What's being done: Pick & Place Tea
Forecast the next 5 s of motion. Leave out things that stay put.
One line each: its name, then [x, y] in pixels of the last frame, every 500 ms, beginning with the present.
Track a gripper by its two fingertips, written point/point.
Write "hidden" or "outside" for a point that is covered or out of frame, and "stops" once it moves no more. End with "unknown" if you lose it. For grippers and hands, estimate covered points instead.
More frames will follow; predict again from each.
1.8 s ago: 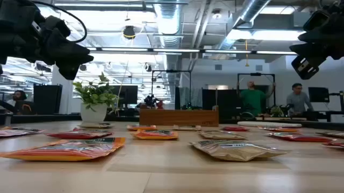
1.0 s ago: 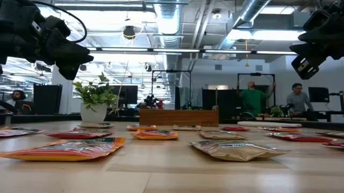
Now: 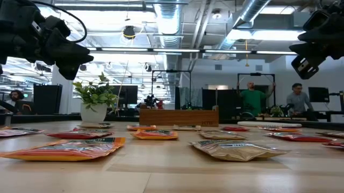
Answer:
robot's right gripper: [297, 40]/[290, 49] [287, 43]/[281, 50] [277, 56]/[274, 61] [262, 83]/[263, 85] [243, 108]/[245, 109] [238, 126]/[241, 126] [240, 127]/[243, 127] [239, 126]/[242, 128] [244, 134]/[245, 134] [241, 127]/[242, 127] [241, 127]/[241, 127]

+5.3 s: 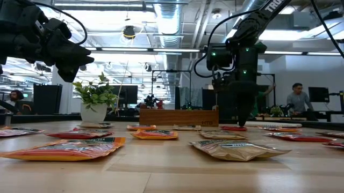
red tea packet: [234, 128] [234, 128] [236, 127] [240, 125] [249, 120] [241, 111] [223, 103] [206, 94] [202, 97] [202, 102] [202, 104]
robot's right gripper: [241, 127]/[241, 126] [241, 129]/[242, 129] [243, 131]/[244, 131] [247, 131]/[247, 130] [256, 121]/[256, 120] [234, 92]/[234, 92] [208, 75]/[208, 75] [204, 86]/[204, 86] [204, 96]/[204, 96] [204, 96]/[204, 96] [203, 99]/[203, 99]

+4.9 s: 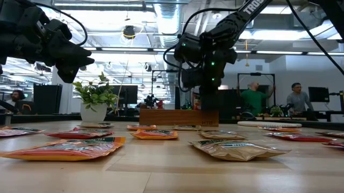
red tea packet: [202, 103] [202, 106] [202, 110] stops
red tea packet: [299, 137] [299, 137] [299, 137] [299, 137] [299, 137] [299, 137] [299, 137] [299, 137] [299, 137] [297, 137] [290, 134]
robot's right gripper: [204, 98]/[204, 98] [204, 99]/[204, 99] [204, 100]/[204, 96] [205, 90]/[204, 86] [222, 78]/[222, 75] [238, 75]/[237, 74] [280, 100]/[277, 98] [287, 118]/[282, 117] [283, 119]/[278, 117] [289, 138]/[283, 134] [288, 138]/[283, 135]

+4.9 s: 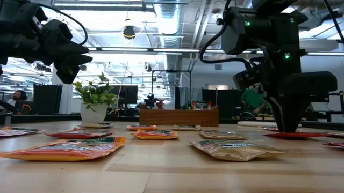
red tea packet: [294, 135] [276, 132] [277, 134] [276, 132] [275, 132] [276, 132] [254, 118] [222, 99] [211, 96] [202, 94] [204, 96]
robot's right gripper: [289, 137]/[283, 135] [273, 134]/[271, 132] [272, 128]/[270, 126] [273, 132]/[268, 128] [273, 136]/[270, 134] [274, 136]/[274, 136] [259, 117]/[259, 117] [221, 77]/[221, 77] [207, 79]/[207, 79] [206, 84]/[206, 84] [208, 87]/[208, 87]

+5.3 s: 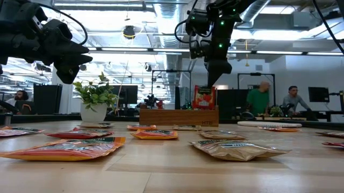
red tea packet: [204, 97] [204, 98] [203, 98] [204, 96] [205, 93] [206, 91] [206, 96] [204, 99] [204, 100] [203, 106] [202, 110]
robot's left gripper: [90, 61]/[87, 54] [90, 61]/[87, 54] [90, 61]/[87, 54] [90, 61]/[87, 54] [90, 61]/[87, 54] [90, 61]/[87, 54] [90, 62]/[87, 56] [90, 68]/[87, 62] stops
robot's right gripper: [209, 88]/[209, 88] [208, 88]/[208, 88] [207, 89]/[207, 89] [212, 106]/[212, 106] [214, 92]/[214, 92] [215, 86]/[215, 86] [215, 89]/[215, 89] [211, 91]/[211, 91] [211, 91]/[211, 91] [211, 92]/[211, 91] [210, 89]/[207, 87]

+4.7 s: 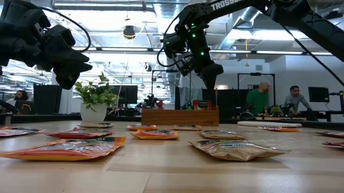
robot's right gripper: [212, 92]/[210, 91] [204, 91]/[202, 90] [196, 96]/[196, 96] [199, 109]/[199, 109] [197, 108]/[197, 108] [198, 107]/[198, 107] [199, 82]/[199, 82] [228, 55]/[228, 55] [297, 81]/[297, 81] [340, 111]/[330, 112] outside

